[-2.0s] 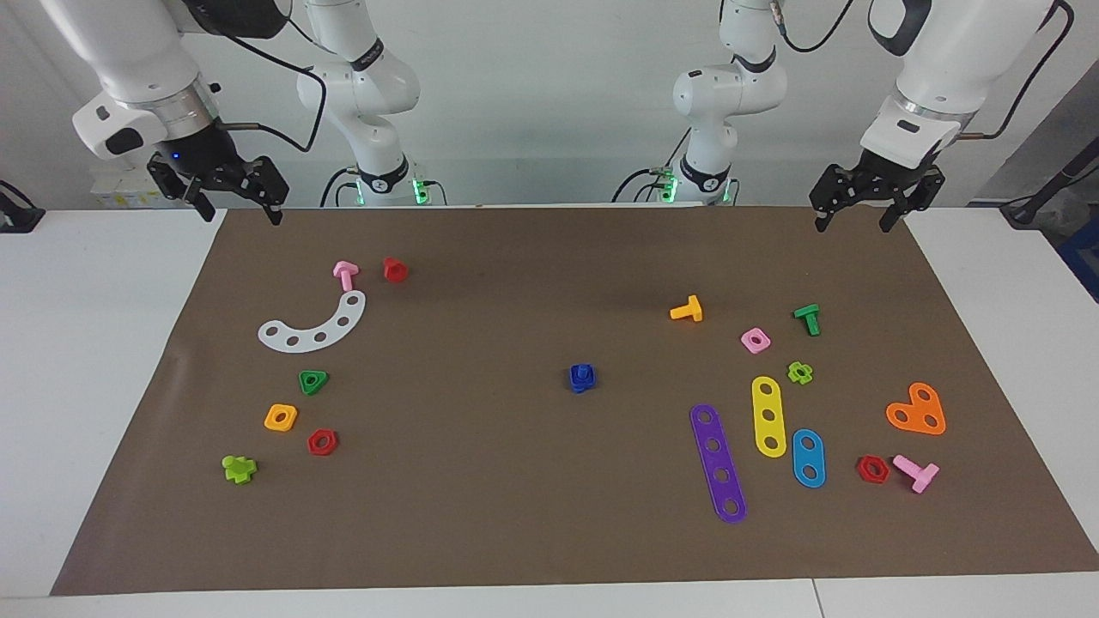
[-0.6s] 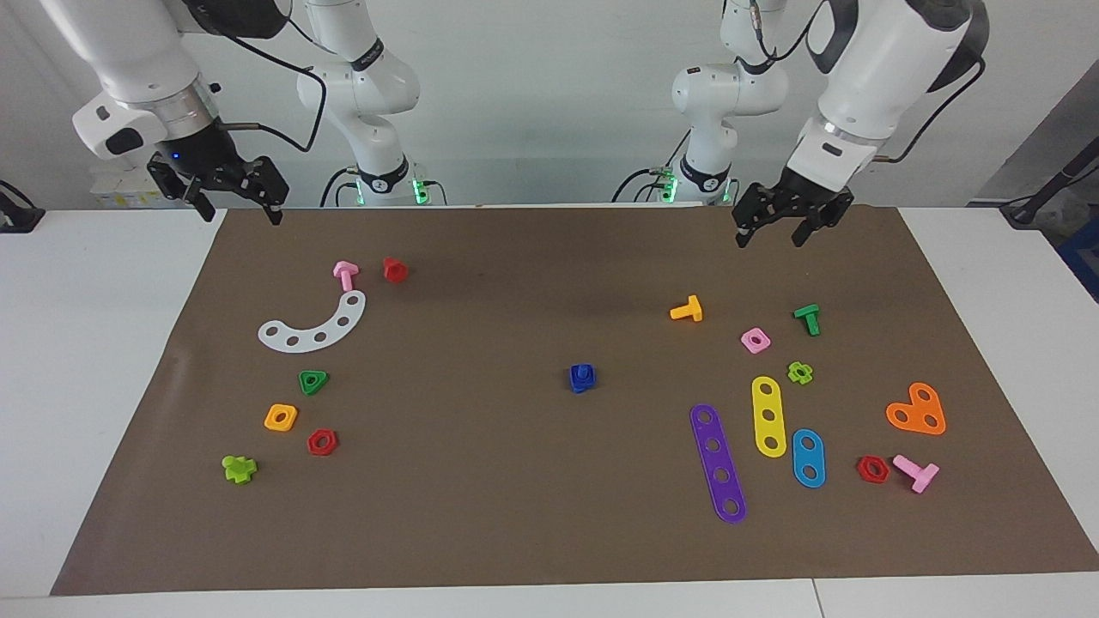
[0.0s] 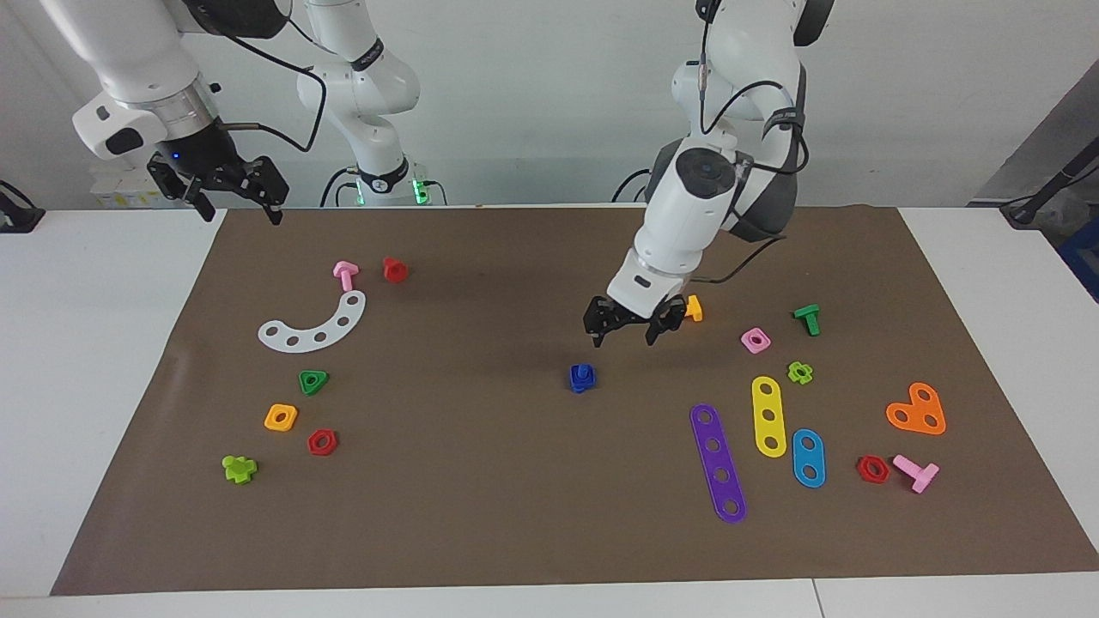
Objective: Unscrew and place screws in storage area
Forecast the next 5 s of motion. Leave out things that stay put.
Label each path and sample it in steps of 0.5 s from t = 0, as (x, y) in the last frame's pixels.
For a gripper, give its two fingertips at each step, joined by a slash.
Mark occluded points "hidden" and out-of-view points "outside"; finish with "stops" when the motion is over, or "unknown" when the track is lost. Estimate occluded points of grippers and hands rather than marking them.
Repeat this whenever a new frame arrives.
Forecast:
blue square nut: (582, 373) (582, 373) (582, 373) (582, 373) (582, 372) (583, 368) (583, 365) (609, 367) (665, 363) (699, 360) (697, 362)
robot's left gripper: (599, 342)/(647, 340) (566, 374)/(611, 373) (559, 373)/(600, 373) (561, 372)/(598, 373) (565, 374)/(594, 375) (568, 375)/(591, 376) (569, 374)/(592, 375) (577, 363)/(602, 362) (673, 358)/(697, 356) (689, 359)/(711, 358) (683, 355)/(722, 354)
robot's right gripper: (212, 216)/(275, 220) (212, 216)/(275, 220) (212, 216)/(275, 220) (212, 216)/(275, 220) (212, 216)/(275, 220) (212, 216)/(275, 220) (212, 216)/(275, 220) (212, 216)/(275, 220) (212, 216)/(275, 220) (233, 221)/(296, 222) (365, 276)/(423, 277)

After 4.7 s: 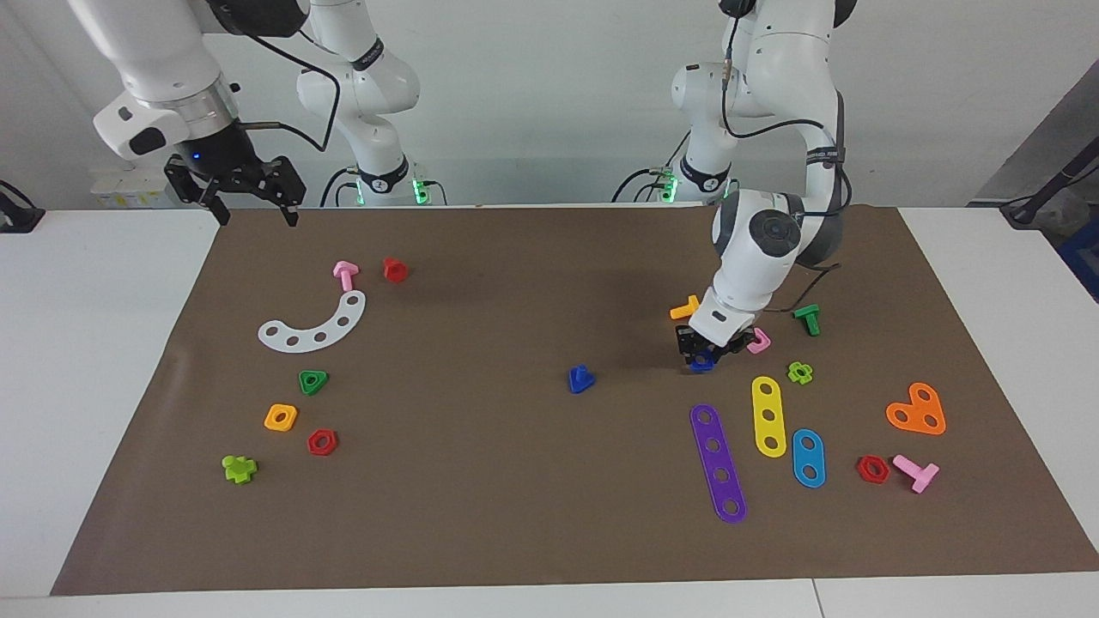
blue triangular-head screw: (582, 379) (582, 379) (582, 379) (582, 379) (582, 379) (554, 380) (444, 381) (363, 380) stops
robot's left gripper: (689, 357)/(712, 357) (684, 355)/(729, 354) (779, 337)/(827, 338) (825, 285)/(878, 284) (837, 247)/(894, 247) (841, 237)/(899, 236) stops
robot's right gripper: (282, 235)/(345, 236) (459, 316)/(513, 318) (545, 368)/(593, 367) (566, 372)/(600, 370) (571, 376)/(590, 374) (573, 377)/(583, 376) (420, 376)/(431, 376) (349, 377)/(359, 376) (355, 381)/(365, 380) (351, 382)/(368, 381) (284, 366)/(340, 364)

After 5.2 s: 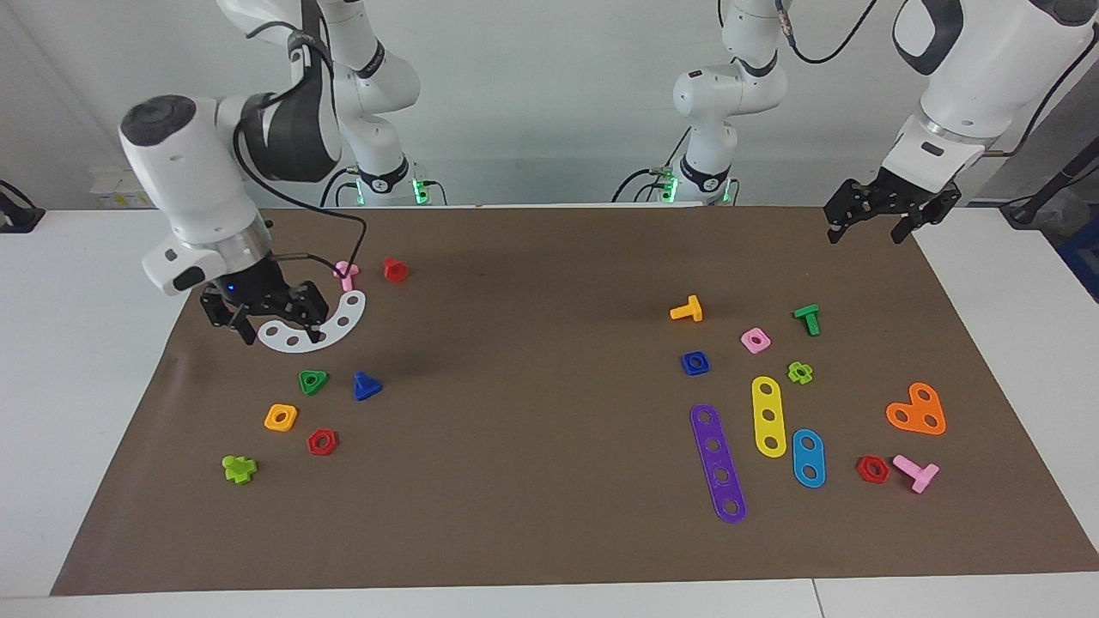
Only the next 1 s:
robot's right gripper: (248, 332)/(308, 332) (204, 225)/(269, 227) (210, 228)/(273, 226)

